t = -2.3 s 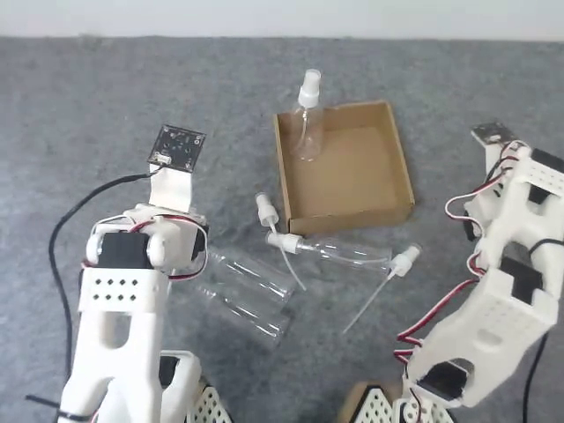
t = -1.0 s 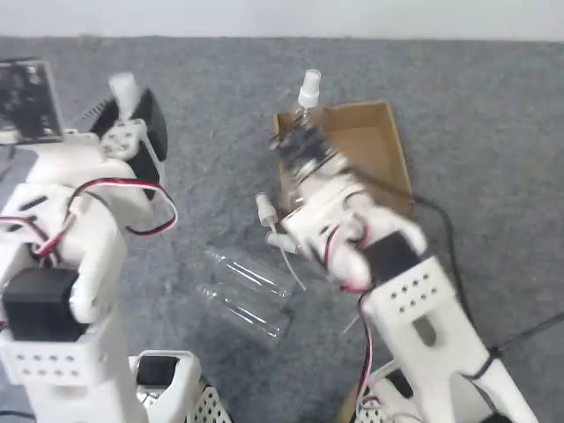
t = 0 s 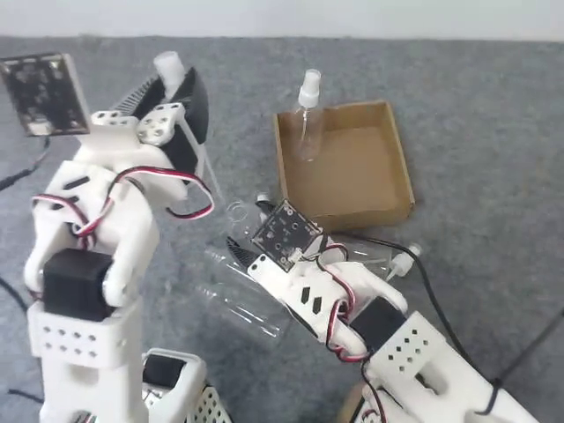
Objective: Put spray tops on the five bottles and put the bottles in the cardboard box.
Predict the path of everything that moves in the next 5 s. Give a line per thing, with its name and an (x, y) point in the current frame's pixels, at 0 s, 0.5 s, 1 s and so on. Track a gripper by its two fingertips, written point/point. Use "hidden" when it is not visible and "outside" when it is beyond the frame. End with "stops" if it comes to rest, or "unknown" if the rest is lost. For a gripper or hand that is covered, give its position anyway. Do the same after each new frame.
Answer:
clear plastic bottle: (253, 232) (255, 231) (257, 231) (260, 230) (262, 228) (260, 225) (273, 215) (280, 172) (263, 151) (275, 147) (316, 135)
white spray top: (188, 110) (203, 142) (219, 173) (234, 187) (246, 194) (249, 192) (264, 183) (273, 136) (254, 113) (267, 111) (313, 101)
left gripper: (160, 75)/(193, 68) (180, 113)/(211, 108) (200, 152)/(229, 148) (212, 161)/(248, 162) (216, 155)/(259, 161) (193, 130)/(240, 133) (189, 141)/(234, 146) (191, 170)/(240, 180) (206, 191)/(256, 206) (213, 193)/(263, 210) (213, 194)/(263, 210)
right gripper: (227, 237)/(257, 203) (228, 239)/(256, 203) (229, 241)/(254, 204) (234, 241)/(259, 200) (236, 238)/(263, 197) (231, 224)/(265, 195) (245, 214)/(282, 187) (252, 167)/(293, 145) (234, 148)/(276, 125) (248, 143)/(288, 123) (292, 124)/(331, 112)

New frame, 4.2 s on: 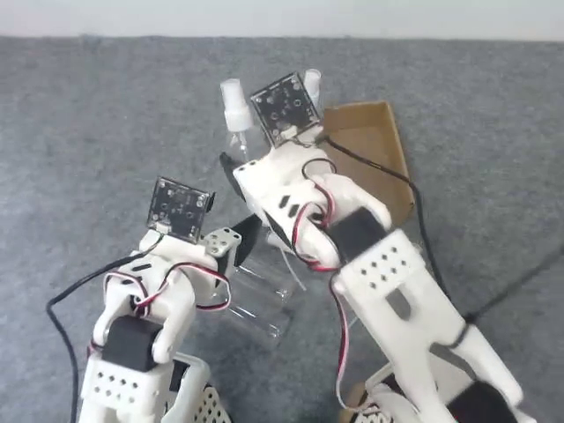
clear plastic bottle: (250, 154) (291, 142) (333, 131) (374, 119) (366, 122) (358, 124) (360, 124) (360, 124) (362, 125) stops
white spray top: (240, 117) (286, 107) (331, 97) (377, 86) (368, 89) (358, 92) (360, 92) (360, 92) (366, 92) (370, 92) (371, 92)
right gripper: (221, 154)/(263, 130) (266, 135)/(305, 119) (310, 117)/(348, 107) (354, 98)/(391, 95) (346, 99)/(383, 97) (339, 102)/(376, 99) (340, 103)/(377, 99) (340, 103)/(377, 99) (343, 102)/(381, 99) (346, 102)/(385, 99) (347, 104)/(387, 100)

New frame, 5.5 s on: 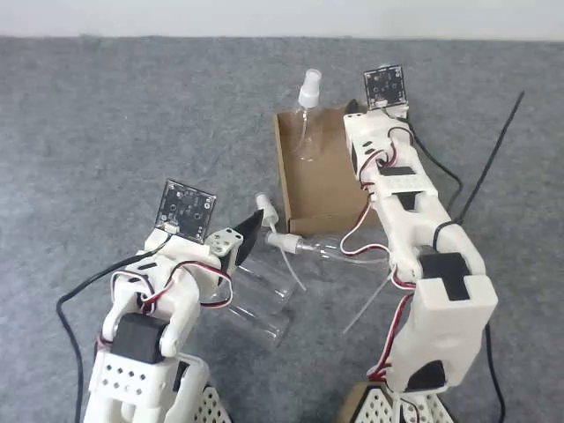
clear plastic bottle: (348, 253) (348, 253) (348, 253) (348, 253) (348, 253) (348, 253) (348, 253) hidden hidden (318, 276) (302, 254)
white spray top: (276, 232) (276, 232) (276, 232) (276, 232) (276, 232) (276, 232) (276, 232) (276, 232) (275, 232) (261, 225) (218, 195)
white spray top: (310, 249) (310, 249) (310, 249) (310, 249) (310, 249) (310, 249) (310, 249) hidden (308, 249) (293, 244) (256, 219)
left gripper: (214, 196)/(264, 209) (214, 196)/(264, 209) (214, 196)/(264, 209) (214, 196)/(264, 209) (214, 196)/(264, 209) (165, 205)/(219, 212) (114, 215)/(171, 217) (106, 218)/(159, 220) (106, 218)/(159, 220) (109, 216)/(164, 219) (124, 208)/(182, 212)
right gripper: (353, 100)/(396, 97) (356, 98)/(404, 95) (358, 96)/(417, 94) (364, 64)/(433, 62) (388, 99)/(454, 97) (352, 184)/(399, 164) (312, 261)/(340, 223) (321, 275)/(344, 235) (325, 283)/(344, 246) (319, 289)/(336, 262) (307, 277)/(326, 251)

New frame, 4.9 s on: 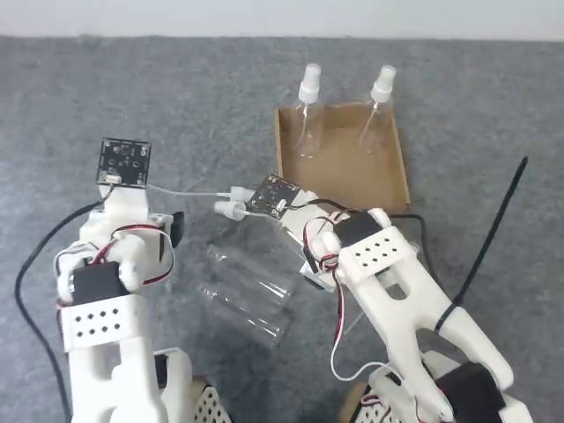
clear plastic bottle: (302, 250) (313, 261) (374, 238) (459, 220) (499, 236) (499, 236) hidden hidden (502, 227) (501, 227) hidden
white spray top: (219, 194) (218, 198) (218, 198) (218, 198) (218, 198) (208, 203) (158, 225) (122, 249) (136, 277) (150, 275) (155, 272)
white spray top: (257, 216) (255, 230) (260, 231) (262, 226) stops
left gripper: (124, 209)/(182, 212) (123, 207)/(182, 211) (135, 206)/(190, 211) (186, 198)/(228, 212) (218, 183)/(244, 203) (220, 191)/(238, 206) (166, 203)/(186, 212) (126, 220)/(147, 222) (136, 243)/(158, 246) (131, 233)/(159, 237) (143, 237)/(169, 240)
right gripper: (307, 273)/(325, 247) (319, 285)/(339, 259) (380, 265)/(400, 240) (457, 250)/(484, 232) (488, 263)/(516, 249) (488, 262)/(516, 248) (489, 261)/(516, 248) (489, 259)/(516, 247) (488, 255)/(515, 243) (487, 253)/(514, 240) (489, 247)/(516, 235)

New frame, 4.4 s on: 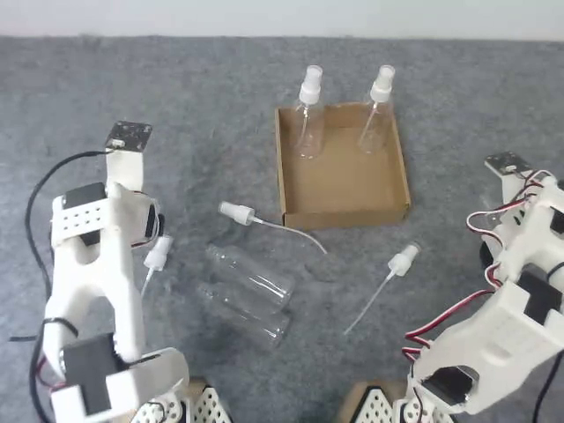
clear plastic bottle: (501, 227) hidden hidden hidden hidden hidden hidden hidden hidden hidden (234, 241)
white spray top: (149, 275) (154, 273) (159, 271) (164, 269) hidden hidden hidden (157, 247) (141, 207) (127, 161) (139, 140)
left gripper: (129, 233)/(157, 236) (140, 236)/(167, 239) (152, 239)/(177, 242) (164, 242)/(187, 245) (163, 247)/(182, 249) (161, 238)/(179, 241) (156, 221)/(177, 223) (152, 204)/(175, 206) (118, 152)/(145, 150) (82, 99)/(113, 92) (87, 83)/(116, 75)
right gripper: (486, 254)/(514, 241) (488, 248)/(516, 236) (490, 243)/(517, 231) (492, 237)/(519, 226) (473, 224)/(499, 212) (469, 205)/(495, 192) (474, 180)/(503, 167) (480, 155)/(510, 142) (361, 194)/(390, 171) (235, 241)/(263, 209) (211, 252)/(240, 218)

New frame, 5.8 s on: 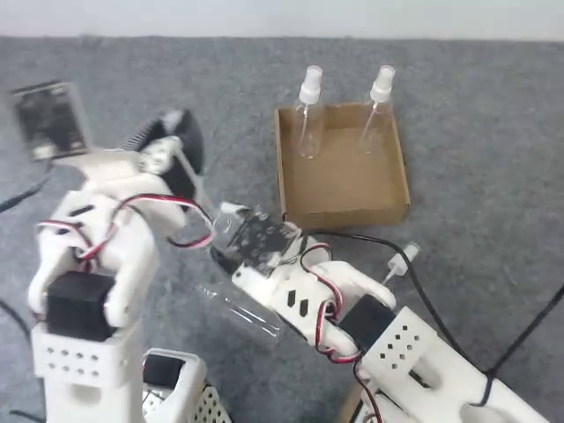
clear plastic bottle: (241, 232) (256, 226) (257, 226) (256, 226) (257, 226) (258, 226) (259, 226) (257, 226) (253, 226) stops
white spray top: (192, 166) (227, 181) (235, 184) (231, 187) (229, 189) (231, 190) (239, 189) (243, 191) stops
left gripper: (162, 119)/(188, 109) (209, 141)/(235, 141) (215, 146)/(244, 150) (198, 144)/(244, 150) (212, 144)/(251, 150) (222, 144)/(257, 151) (227, 144)/(263, 152) (221, 136)/(258, 144) (193, 120)/(231, 125) (177, 122)/(214, 125) (187, 137)/(222, 142)
right gripper: (211, 248)/(241, 211) (226, 236)/(251, 195) (228, 235)/(253, 195) (223, 229)/(256, 191) (224, 230)/(256, 192) (225, 230)/(257, 192) (227, 231)/(258, 193) (226, 229)/(258, 195) stops

